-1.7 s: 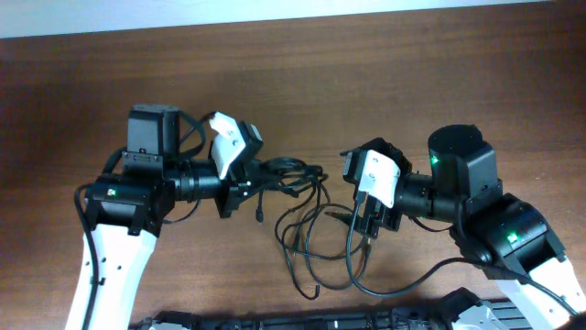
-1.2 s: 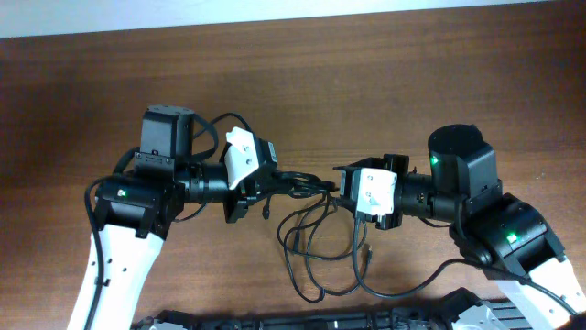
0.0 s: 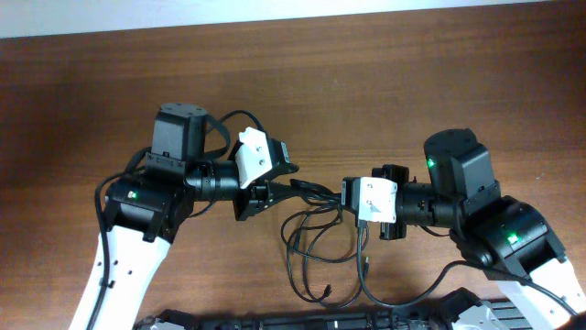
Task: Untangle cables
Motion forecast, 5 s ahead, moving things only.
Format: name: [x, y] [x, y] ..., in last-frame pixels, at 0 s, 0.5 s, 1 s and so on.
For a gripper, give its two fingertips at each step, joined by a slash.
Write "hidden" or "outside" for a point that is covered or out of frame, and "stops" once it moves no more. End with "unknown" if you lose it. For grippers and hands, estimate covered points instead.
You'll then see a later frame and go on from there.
long black cable: [320, 231] [318, 225] [315, 219] [310, 206] [305, 187] [306, 172] [308, 162] [317, 172] [328, 164] [350, 163] [373, 172]
black cable with silver USB plug: [317, 227] [314, 221] [311, 215] [306, 200] [300, 177] [300, 161] [302, 151] [311, 161] [323, 151] [350, 140] [378, 144]
short black cable: [320, 237] [318, 232] [316, 227] [311, 216] [305, 196] [303, 176] [304, 162] [312, 172] [321, 160] [343, 141] [367, 139]
robot's left gripper: [299, 171]/[303, 189] [301, 179]/[301, 179] [277, 146]/[277, 146] [258, 131]/[258, 131] [222, 109]/[222, 109] [223, 103]/[223, 103] [261, 109]/[261, 109] [280, 123]/[280, 123] [229, 99]/[269, 123] [226, 103]/[267, 125] [225, 104]/[267, 125]
robot's right gripper: [336, 199]/[336, 199] [338, 195]/[338, 195] [336, 190]/[336, 190] [328, 168]/[328, 168] [352, 127]/[358, 122] [342, 126]/[381, 107] [312, 162]/[344, 120] [317, 135]/[317, 135] [331, 110]/[331, 110] [362, 86]/[362, 86] [368, 102]/[389, 90]

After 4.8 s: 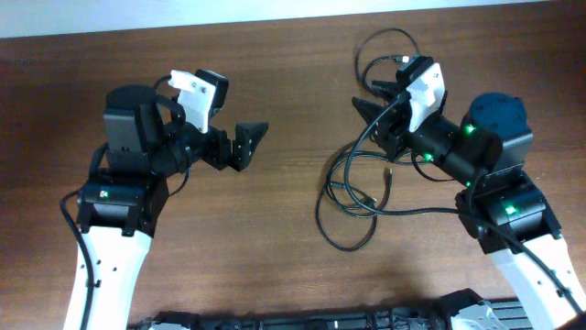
long black cable: [371, 174] [376, 168] [381, 163] [384, 160] [388, 158] [383, 154] [378, 132] [390, 108] [391, 98] [423, 118] [460, 94]
black cable with silver USB plug: [377, 145] [378, 144] [380, 143] [381, 142] [383, 142] [383, 139] [383, 135] [387, 132] [388, 125] [387, 133] [386, 139]
short black cable: [366, 139] [367, 139] [368, 139] [368, 139] [368, 140] [367, 140] [365, 136] [368, 126] [370, 117] [370, 129] [370, 132]
robot's right gripper: [357, 100]/[373, 86] [403, 108]/[430, 104] [429, 121]/[460, 126] [430, 143]/[460, 144] [441, 136]/[457, 138] [424, 133]/[424, 133] [425, 34]/[425, 34] outside outside outside outside

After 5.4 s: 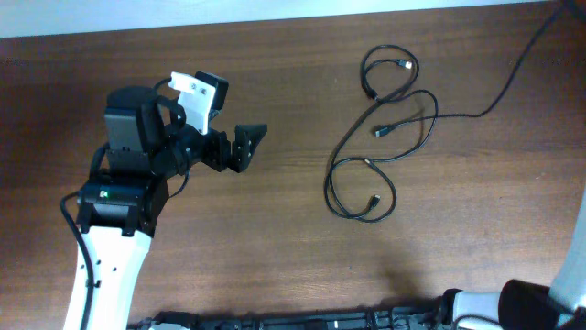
long black cable: [485, 99] [513, 131] hidden [573, 231] [564, 230] [561, 231] [560, 234] [565, 211] [562, 197] [560, 188] [560, 188]
robot's right gripper: outside outside outside outside outside outside outside outside outside [507, 55]/[546, 78] [435, 75]/[473, 88]

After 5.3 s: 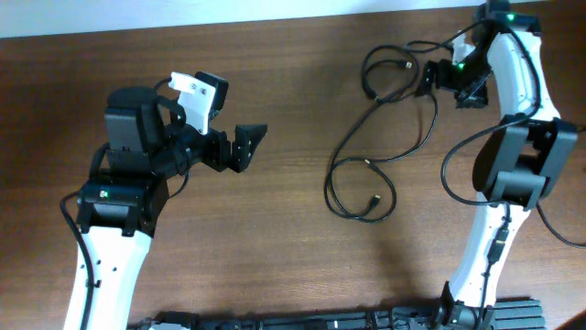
black cable with silver USB plug: [386, 139] [386, 139] [403, 126] [421, 91] [418, 67] [426, 72] [422, 84] [418, 84] [416, 83] [404, 75] [388, 67]
short black cable: [370, 132] [370, 132] [380, 119] [393, 91] [395, 77] [401, 81] [397, 91] [395, 94] [394, 95] [393, 87] [391, 81]
robot's right gripper: [416, 94]/[453, 105] [419, 123]/[422, 123] [436, 85]/[436, 85] outside outside outside outside outside outside outside outside

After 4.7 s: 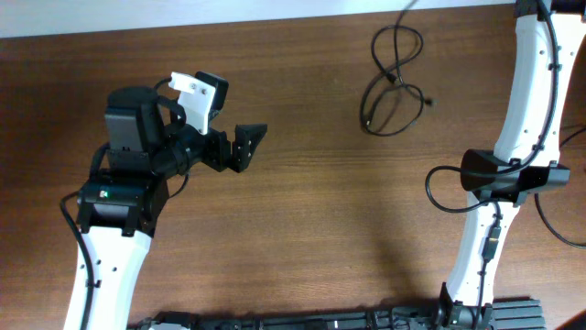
black cable with silver USB plug: [396, 69] [382, 65] [365, 65] [353, 62] [386, 47] [440, 45] [478, 68] [495, 78] [513, 88] [514, 97] [515, 105]
short black cable: [393, 81] [390, 81] [384, 79] [378, 75] [386, 64] [403, 65] [417, 87] [426, 92] [434, 96] stops
robot's right gripper: outside outside outside outside outside outside outside outside outside outside [512, 49]/[544, 76]

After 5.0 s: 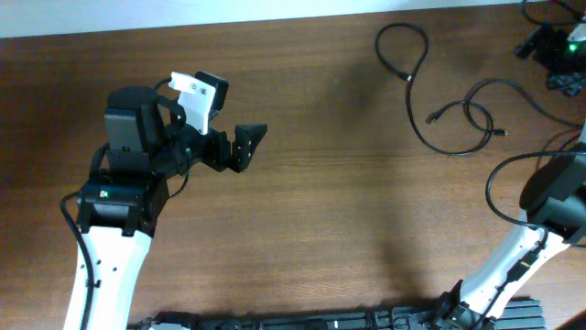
black cable with silver USB plug: [515, 105] [515, 105] [515, 105] [515, 105] [515, 105] [514, 101] [519, 80] [520, 66] [560, 90] [546, 107] [516, 121]
short black cable: [434, 96] [434, 96] [434, 96] [434, 96] [434, 96] [434, 94] [437, 80] [445, 81] stops
robot's right gripper: [512, 49]/[544, 76] [462, 64]/[496, 85] [454, 93]/[475, 107] [453, 100]/[470, 111] [458, 115]/[466, 118] [463, 121]/[463, 121] [495, 43]/[495, 43] [491, 28]/[491, 28] outside [584, 99]/outside [472, 71]/[514, 76]

